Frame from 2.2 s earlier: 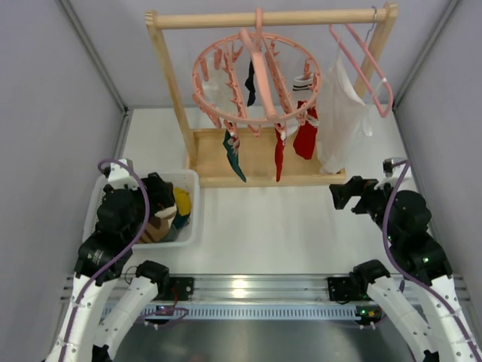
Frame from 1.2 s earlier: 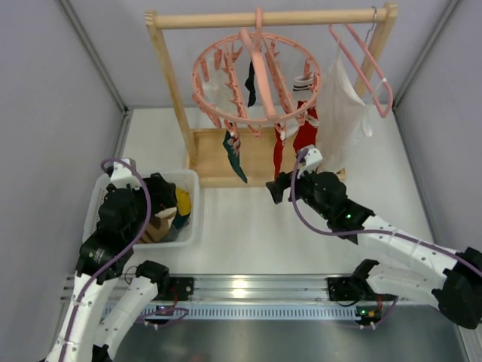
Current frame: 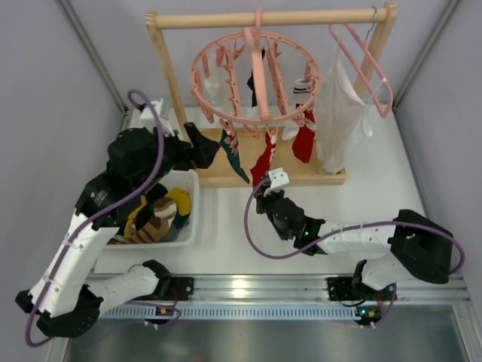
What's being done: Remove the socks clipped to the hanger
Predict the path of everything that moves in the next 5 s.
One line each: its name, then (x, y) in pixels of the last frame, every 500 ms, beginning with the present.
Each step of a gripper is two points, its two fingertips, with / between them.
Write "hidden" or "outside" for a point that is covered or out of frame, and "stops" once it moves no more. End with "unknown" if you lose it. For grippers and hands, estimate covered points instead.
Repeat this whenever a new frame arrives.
red Santa sock: (263, 161) (253, 168) (248, 171) (245, 172) (242, 171) (240, 170) (240, 186) (243, 215) (242, 211) (197, 208) (162, 205)
dark green sock: (233, 153) (214, 143) (209, 138) (208, 140) (210, 139) (208, 136) (209, 136) (213, 140) (222, 152) (223, 147) (229, 153)
plain white sock: (215, 85) (234, 76) (246, 75) (234, 70) (240, 70) (246, 67) (243, 67) (243, 73) (229, 81) (224, 79) (217, 88)
black sock: (255, 78) (273, 76) (281, 80) (271, 76) (276, 77) (281, 77) (277, 76) (278, 80) (270, 83) (265, 78) (257, 83)
red sock with white trim: (304, 135) (296, 144) (294, 151) (295, 147) (294, 149) (291, 151) (293, 149) (294, 151) (300, 148) (300, 137) (303, 137)
white sock with black stripes: (298, 108) (305, 117) (312, 124) (309, 120) (311, 121) (310, 122) (310, 122) (311, 122) (309, 121) (304, 113) (301, 114)
robot's left gripper: (191, 144)/(218, 144) (238, 141)/(273, 148) (226, 129)/(258, 131) (233, 128)/(259, 130) (236, 130)/(262, 132) (232, 128)/(254, 130) (241, 128)/(248, 128) (234, 135)/(256, 137) (175, 155)/(209, 155) (101, 176)/(133, 161) (84, 191)/(111, 170)
robot's right gripper: (254, 185)/(255, 185) (243, 198)/(244, 197) (241, 201)/(242, 200) (238, 201)/(238, 200) (233, 200)/(234, 200) (234, 200)/(234, 200) (233, 201)/(234, 200) (240, 210)/(240, 210) (240, 211)/(240, 211) (186, 212)/(186, 211) (151, 203)/(156, 192)

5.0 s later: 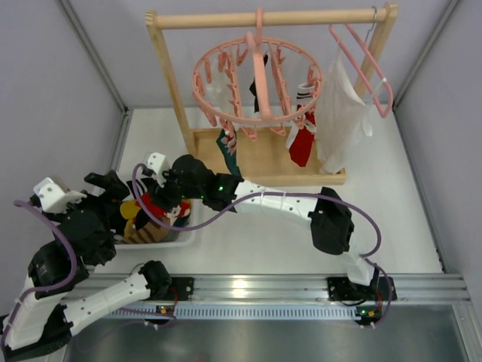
red Santa sock: (160, 205) (153, 202) (148, 202) stops
dark green sock: (229, 153) (236, 155) (240, 156) (243, 157) (244, 154) (241, 150) (236, 151) (231, 155) (239, 153) (250, 155) (261, 157)
plain white sock: (217, 88) (218, 90) (217, 93) (217, 95) (216, 95) (217, 93) (217, 90) (217, 87) (220, 83) (212, 99) (205, 115)
black sock: (257, 83) (253, 84) (251, 83) (249, 80) (248, 79) (250, 81) (252, 86) (257, 85) (257, 83) (243, 85) (230, 88)
red sock with white trim: (303, 137) (308, 133) (308, 130) (310, 127) (309, 126) (310, 126) (307, 134) (304, 137) (306, 136) (305, 126) (304, 117)
white sock with black stripes: (301, 114) (301, 106) (301, 106) (300, 102) (300, 101) (301, 101) (299, 110) (298, 114) (300, 113) (295, 102) (290, 90)
robot's left gripper: (83, 191)/(111, 170) (101, 185)/(130, 168) (196, 182)/(225, 178) (229, 182)/(258, 180) (230, 162)/(253, 159) (239, 163)/(248, 163) (246, 165)/(246, 165) (249, 170)/(249, 170) (254, 169)/(254, 169) (261, 170)/(261, 170) (266, 173)/(266, 173)
robot's right gripper: (151, 204)/(157, 190) (187, 209)/(200, 183) (262, 192)/(288, 176) (288, 196)/(315, 184) (284, 200)/(310, 187) (279, 204)/(304, 189) (278, 203)/(301, 187) (265, 169)/(290, 155) (298, 155)/(328, 147) (239, 140)/(261, 129) (245, 138)/(264, 128)

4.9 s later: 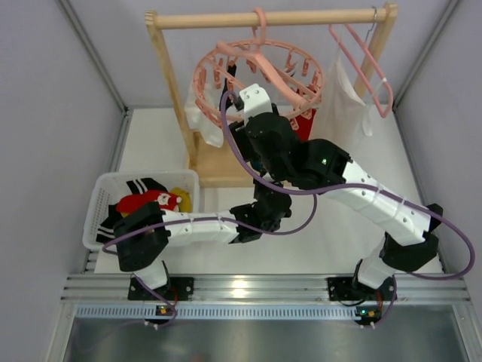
dark green sock: (261, 157) (263, 157) (264, 158) (263, 160) (257, 171) (243, 192) (211, 194) hidden hidden hidden (124, 213)
plain white sock: (203, 115) (207, 110) (209, 109) (213, 108) (213, 108) (208, 114) (207, 125) stops
black sock: (228, 87) (237, 83) (236, 84) (237, 85) (237, 85) (233, 88) (223, 98) stops
red sock with white trim: (304, 117) (308, 115) (308, 114) (308, 116) (309, 115) (308, 110) (301, 105) stops
white sock with black stripes: (290, 90) (294, 90) (292, 90) (292, 90) (292, 89) (287, 88) (269, 98) (263, 97) stops
robot's left gripper: (266, 172)/(266, 172) (269, 175)/(269, 175) (271, 177)/(271, 177) (272, 178)/(272, 178) (270, 179)/(270, 179) (252, 188)/(252, 188) (203, 184)/(203, 184) (137, 183)/(137, 183) (122, 203)/(140, 180) (181, 161)/(200, 152) (198, 145)/(217, 143)
robot's right gripper: (244, 138)/(263, 128) (248, 140)/(267, 131) (251, 133)/(268, 127) (255, 129)/(266, 125) (257, 127)/(263, 125) (251, 132)/(269, 126) (261, 152)/(294, 141) (269, 169)/(299, 157) (281, 174)/(310, 162) (285, 194)/(310, 177) (284, 201)/(305, 181)

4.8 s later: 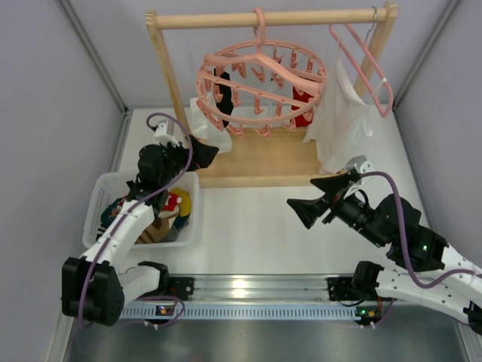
plain white sock: (209, 126) (208, 124) (210, 124) (209, 126) (225, 141) (249, 152) (277, 152) (286, 155) (286, 155) hidden hidden
black sock: (223, 97) (224, 99) (223, 96) (222, 99) (215, 115) (215, 139) (233, 154) (242, 152) (226, 154) (227, 150) (229, 156)
red sock with white trim: (304, 101) (302, 103) (302, 103) (301, 103) (292, 95) (262, 84) (222, 85) (218, 83) (228, 80) (227, 77) (228, 81)
white sock with black stripes: (261, 98) (262, 98) (263, 98) (263, 98) (256, 93) (229, 97) (204, 122) (206, 122) (205, 115) (203, 114) (207, 119)
robot's left gripper: (198, 151)/(217, 148) (196, 145)/(217, 143) (198, 130)/(218, 129) (213, 121)/(214, 121) (225, 142)/(225, 142) (261, 160)/(261, 160) (275, 156)/(275, 156) (282, 160)/(282, 160) stops
robot's right gripper: (288, 198)/(310, 179) (278, 205)/(298, 184) (269, 210)/(288, 187) (261, 211)/(279, 188) (280, 201)/(298, 178) (318, 164)/(343, 151) (290, 113)/(320, 105) (271, 128)/(292, 119) (268, 128)/(286, 121) (262, 137)/(278, 129) (266, 134)/(278, 129)

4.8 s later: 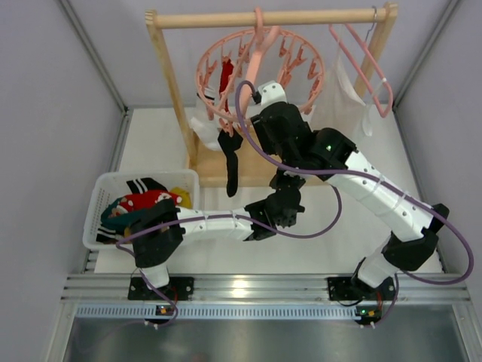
plain white sock: hidden (282, 172) hidden hidden hidden (133, 213) (127, 212) stops
black sock: (230, 158) (226, 153) (236, 153) (251, 158) (248, 159) (246, 159) (244, 156) (236, 154) (233, 150) (242, 152) (265, 156)
red sock with white trim: (226, 82) (231, 80) (225, 83) (216, 90) (218, 92) (220, 95) (224, 90) (226, 88) (231, 85) (232, 85) (220, 98)
robot's left gripper: (285, 161)/(285, 161) (285, 162)/(285, 162) (252, 182)/(252, 182) (203, 182)/(203, 182) (145, 173)/(145, 173) (122, 195)/(144, 175) (182, 177)/(206, 170) (213, 168)/(239, 174) (225, 165)/(237, 167) (243, 165)/(243, 165) (285, 171)/(285, 171)
robot's right gripper: (266, 136)/(279, 130) (269, 130)/(274, 128) (277, 128)/(283, 126) (279, 134)/(304, 126) (292, 154)/(323, 145) (303, 163)/(334, 154) (299, 176)/(327, 166) (291, 179)/(316, 166) (282, 180)/(305, 166) (285, 178)/(308, 163) (290, 144)/(312, 132)

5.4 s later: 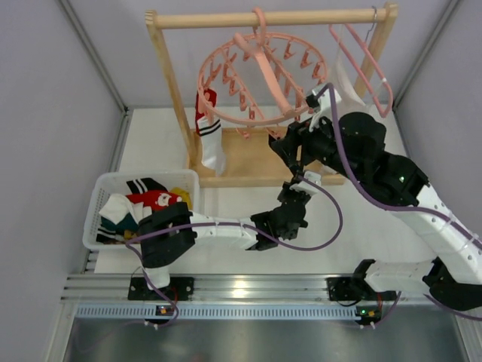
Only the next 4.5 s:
black sock: (291, 160) (299, 162) (298, 163) (298, 166) hidden hidden hidden (261, 189) (219, 184) hidden
red sock with white trim: (205, 113) (214, 127) (207, 115) (212, 113) (210, 113) (207, 113) (211, 111) (210, 114) (207, 120) (211, 120)
white sock with black stripes: (212, 145) (234, 153) (219, 146) (217, 144) (219, 144) (217, 146) (223, 143) (220, 143) (220, 151) (231, 146)
robot's left gripper: (296, 176)/(296, 176) (296, 177)/(296, 177) (298, 178)/(298, 178) (298, 178)/(298, 178) (299, 178)/(299, 178) (299, 179)/(299, 179) (300, 180)/(300, 180) (264, 189)/(264, 189) (200, 177)/(200, 177) (152, 181)/(153, 180)
robot's right gripper: (273, 143)/(290, 134) (276, 138)/(294, 129) (272, 131)/(290, 123) (267, 134)/(285, 126) (274, 127)/(289, 122) (272, 128)/(288, 122) (278, 125)/(283, 123) (272, 132)/(291, 126) (294, 147)/(323, 140) (296, 150)/(325, 142)

